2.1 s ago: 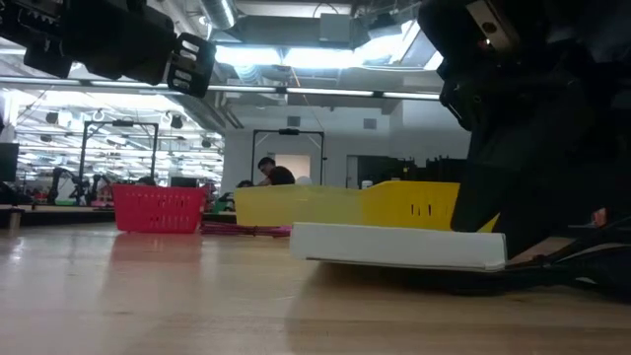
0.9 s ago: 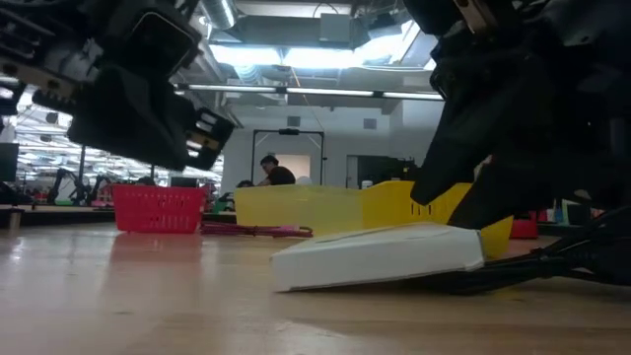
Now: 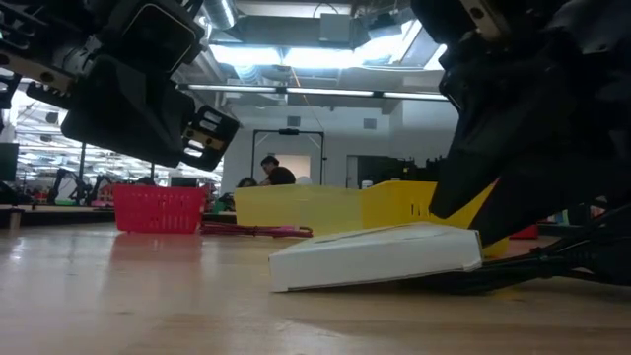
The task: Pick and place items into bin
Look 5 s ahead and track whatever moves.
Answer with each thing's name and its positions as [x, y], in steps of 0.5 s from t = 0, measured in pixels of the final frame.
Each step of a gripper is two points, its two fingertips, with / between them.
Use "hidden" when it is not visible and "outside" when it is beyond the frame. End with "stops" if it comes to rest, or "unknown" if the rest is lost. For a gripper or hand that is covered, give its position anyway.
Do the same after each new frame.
robot's left gripper: [172, 162]/[171, 162] [180, 147]/[180, 147] [184, 137]/[184, 137] [185, 138]/[184, 138] [185, 138]/[184, 138] [186, 138]/[185, 138] [185, 141]/[184, 140] stops
robot's right gripper: [440, 228]/[467, 253] [436, 223]/[463, 250] [435, 223]/[463, 250] [451, 193]/[478, 222] [531, 150]/[553, 178] [548, 114]/[567, 138] [509, 106]/[518, 139] [511, 113]/[520, 145] [517, 133]/[528, 165] [501, 168]/[514, 201] [469, 203]/[484, 237]

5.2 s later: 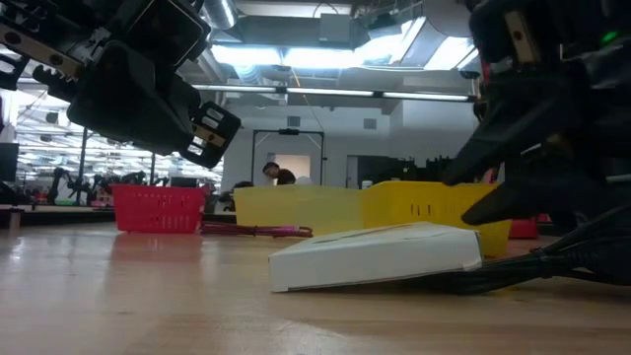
white and green Acer box: [377, 256] [377, 256] [377, 256] [377, 256] [366, 257] [367, 258] [367, 258] [367, 258] [376, 256] [386, 254] [391, 259]
black cable bundle: [540, 263] [540, 263] [540, 263] [540, 263] [540, 263] [540, 263] [541, 264] [541, 264] [546, 265] [552, 265] [558, 265]
robot's left gripper: [183, 144]/[182, 144] [180, 150]/[179, 149] [184, 151]/[184, 151] [184, 152]/[183, 152] [192, 163]/[192, 163] [192, 163]/[192, 163] [192, 163]/[192, 163] [202, 168]/[201, 167] stops
robot's right gripper: [448, 195]/[464, 228] [435, 198]/[455, 228] [440, 198]/[459, 229] [432, 216]/[453, 248] [415, 229]/[435, 261] [417, 248]/[440, 278] [412, 254]/[435, 283] [402, 255]/[425, 283] [396, 264]/[419, 291] [408, 277]/[409, 279] [411, 264]/[411, 264]

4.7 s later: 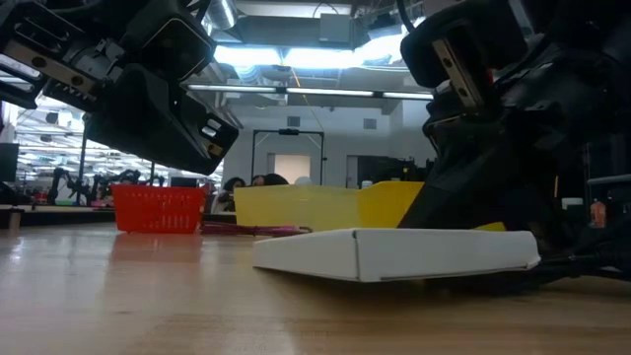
white and green Acer box: [390, 253] [391, 260] [391, 262] [391, 263] [388, 268] [389, 272] [394, 271] [397, 266] [400, 262] [391, 269] [378, 276]
robot's left gripper: [202, 169]/[201, 168] [201, 168]/[200, 168] [156, 144]/[156, 144] [213, 230]/[213, 230] [219, 277]/[218, 277] [223, 277]/[223, 277] [255, 267]/[255, 267] [268, 265]/[267, 265] [270, 261]/[270, 261] [268, 263]/[268, 263] [265, 265]/[264, 265]
robot's right gripper: [409, 278]/[409, 278] [413, 257]/[413, 257] [412, 255]/[412, 255] [409, 253]/[409, 253] [407, 251]/[407, 252] [396, 231]/[411, 258] [391, 227]/[412, 267] [387, 237]/[408, 276] [400, 265]/[424, 299] [395, 253]/[419, 291] [361, 214]/[380, 255]

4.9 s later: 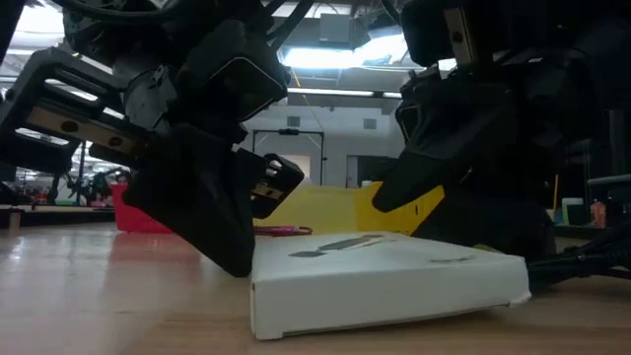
white and green Acer box: [381, 279] [368, 264] [363, 270] [116, 276] [116, 276] [116, 276] [116, 276] [116, 276] [115, 275] [107, 273] [158, 264]
robot's left gripper: [265, 265]/[265, 265] [262, 264]/[261, 264] [262, 261]/[262, 261] [345, 215]/[345, 215] [252, 143]/[252, 143] [138, 45]/[138, 45] [22, 158]/[21, 158] [24, 198]/[23, 198] [45, 230]/[44, 230] [17, 278]/[17, 278] [33, 303]/[33, 303]
robot's right gripper: [366, 218]/[386, 260] [339, 193]/[356, 233] [362, 180]/[374, 228] [304, 10]/[310, 82] [312, 39]/[315, 104] [266, 16]/[266, 19] [247, 75]/[247, 76] [260, 104]/[260, 104] [262, 108]/[262, 108] [262, 112]/[262, 112] [260, 137]/[260, 137]

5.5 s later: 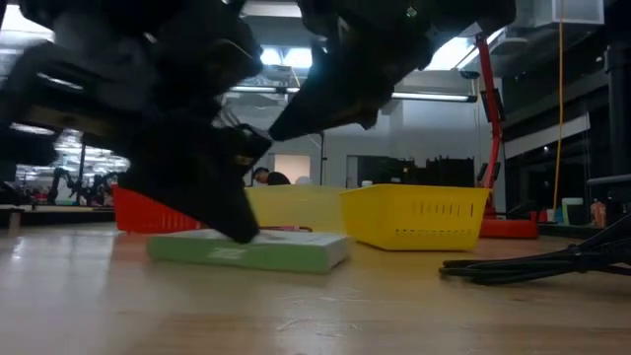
robot's left gripper: [236, 257]/[236, 257] [253, 160]/[253, 160] [172, 185]/[171, 185] [138, 186]/[138, 186] [141, 172]/[141, 171] [142, 167]/[142, 167] [151, 165]/[150, 164] [171, 160]/[169, 159] [186, 155]/[165, 158] [167, 173]/[137, 197] [186, 198]/[155, 223]
robot's right gripper: [274, 140]/[274, 140] [286, 155]/[286, 155] [291, 165]/[291, 165] [293, 188]/[293, 188] [295, 219]/[295, 219] [286, 222]/[286, 222] [283, 239]/[283, 239] stops

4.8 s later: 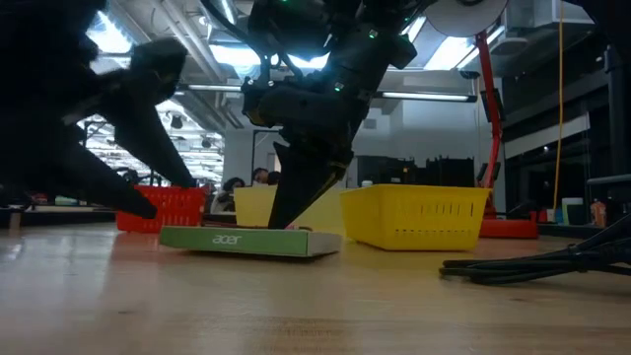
robot's left gripper: [187, 186]/[156, 212] [184, 221]/[155, 249] [185, 222]/[159, 250] [197, 231]/[174, 257] [220, 215]/[199, 241] [228, 196]/[211, 222] [251, 172]/[236, 198] [261, 144]/[252, 169] [224, 148]/[206, 173] [209, 164]/[184, 189] [207, 166]/[182, 192]
robot's right gripper: [280, 241]/[280, 241] [277, 240]/[277, 240] [274, 239]/[274, 239] [273, 239]/[273, 239] [275, 239]/[275, 239] [275, 239]/[275, 239] [276, 239]/[276, 239] [267, 237]/[267, 237] [282, 217]/[282, 217] [285, 228]/[285, 228] [284, 231]/[284, 231]

